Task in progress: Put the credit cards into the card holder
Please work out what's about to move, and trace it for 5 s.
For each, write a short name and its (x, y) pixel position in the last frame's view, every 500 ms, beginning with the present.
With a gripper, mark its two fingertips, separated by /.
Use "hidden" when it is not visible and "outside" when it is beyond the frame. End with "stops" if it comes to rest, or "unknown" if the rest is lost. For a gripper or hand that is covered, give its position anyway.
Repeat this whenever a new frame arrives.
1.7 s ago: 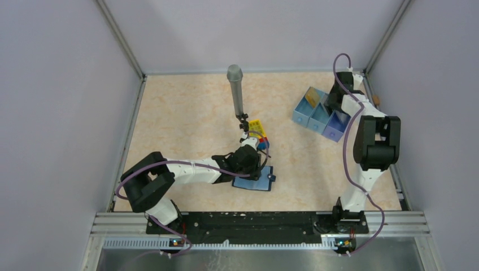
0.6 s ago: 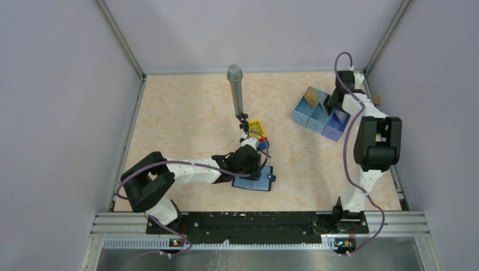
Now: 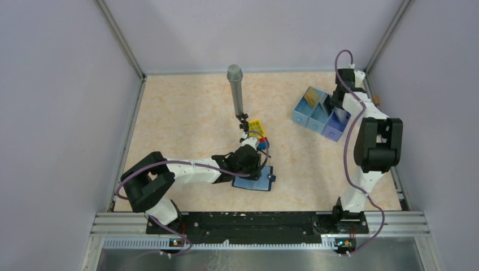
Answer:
silver card with black stripe: (341, 114) (341, 114) (341, 113) (321, 125) (298, 140) (275, 155) (260, 165) (260, 168) (261, 168) (261, 166) (254, 170)
robot's left gripper: (252, 173)/(260, 174) (252, 173)/(260, 174) (248, 174)/(260, 177) (248, 175)/(260, 179) (240, 169)/(253, 175) (239, 164)/(252, 171) (247, 170)/(255, 176) (253, 173)/(254, 174) (253, 176)/(253, 176) (251, 178)/(251, 178) (247, 176)/(247, 176)
robot's right gripper: (337, 105)/(339, 106) (345, 103)/(345, 103) (349, 101)/(349, 101) (309, 123)/(309, 123) (276, 145)/(276, 145) (267, 151)/(267, 151) (263, 157)/(263, 157) (262, 159)/(262, 159) (263, 158)/(263, 158) (272, 145)/(272, 145) (300, 114)/(300, 114)

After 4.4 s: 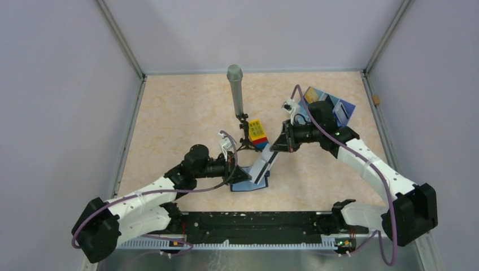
silver card with black stripe: (263, 165) (255, 169) (248, 174) (244, 176) (243, 177) (242, 178) (241, 179) (241, 179) (242, 179) (242, 179) (240, 168)
robot's left gripper: (251, 177)/(251, 177) (248, 175)/(248, 175) (242, 170)/(242, 170) (240, 168)/(240, 168) (239, 169)/(239, 169) (238, 169)/(238, 169) (238, 169)/(238, 169) (239, 172)/(239, 172) (241, 170)/(241, 170) (240, 167)/(240, 167) (229, 157)/(237, 159)
robot's right gripper: (270, 148)/(270, 148) (292, 120)/(292, 120) (335, 112)/(335, 112) (342, 104)/(342, 104) (337, 98)/(352, 99) (291, 104)/(307, 101) (253, 157)/(257, 149) (246, 173)/(248, 166) (245, 178)/(245, 172) (246, 180)/(246, 180) (247, 168)/(247, 168)

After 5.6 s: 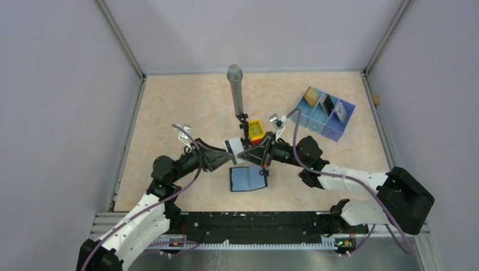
silver card with black stripe: (236, 150) (235, 152) (234, 155) (235, 161) (237, 164) (239, 168) (242, 172) (246, 176) (250, 180) stops
robot's left gripper: (232, 151)/(233, 153) (233, 150)/(233, 151) (234, 151)/(234, 151) (235, 157)/(235, 157) (236, 166)/(236, 166) (238, 166)/(238, 166) (245, 171)/(245, 171) (246, 175)/(246, 175) (248, 177)/(248, 177) (250, 176)/(250, 176) (252, 176)/(252, 176)
robot's right gripper: (238, 154)/(238, 154) (236, 157)/(236, 157) (236, 158)/(237, 155) (251, 158)/(264, 155) (258, 176)/(272, 175) (261, 177)/(269, 177) (266, 178)/(268, 178) stops

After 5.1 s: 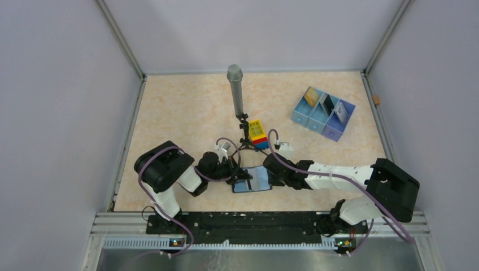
silver card with black stripe: (253, 180) (254, 180) (256, 180) (258, 180) (256, 178) (256, 178) (257, 178) (261, 178) stops
robot's left gripper: (252, 177)/(252, 177) (253, 177)/(253, 177) (255, 178)/(255, 178) (256, 176)/(259, 174) (249, 173)/(260, 170) (242, 174)/(254, 172) (250, 179)/(257, 178) (256, 178)/(263, 177) (254, 176)/(265, 175) (244, 162)/(258, 162) (227, 163)/(242, 161)
robot's right gripper: (270, 179)/(270, 179) (271, 179)/(271, 179) (272, 179)/(272, 179) (271, 179)/(272, 179) (271, 177)/(271, 177) (271, 176)/(271, 176) (271, 177)/(271, 177) (272, 177)/(272, 177) (274, 173)/(282, 174) (300, 145)/(319, 150) (317, 118)/(337, 124)

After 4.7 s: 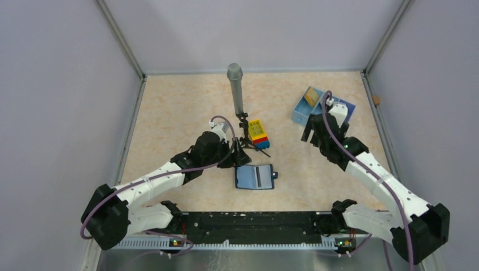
robot's left gripper: (236, 160)/(250, 159) (225, 165)/(239, 162) (221, 166)/(236, 163) (220, 166)/(235, 163) (221, 168)/(235, 165) stops
robot's right gripper: (309, 132)/(329, 137) (322, 114)/(340, 120) (328, 109)/(344, 114) (328, 109)/(341, 112) (332, 108)/(340, 110) (336, 105)/(338, 106) (335, 106)/(343, 108) (330, 110)/(342, 113) (332, 112)/(339, 113) stops

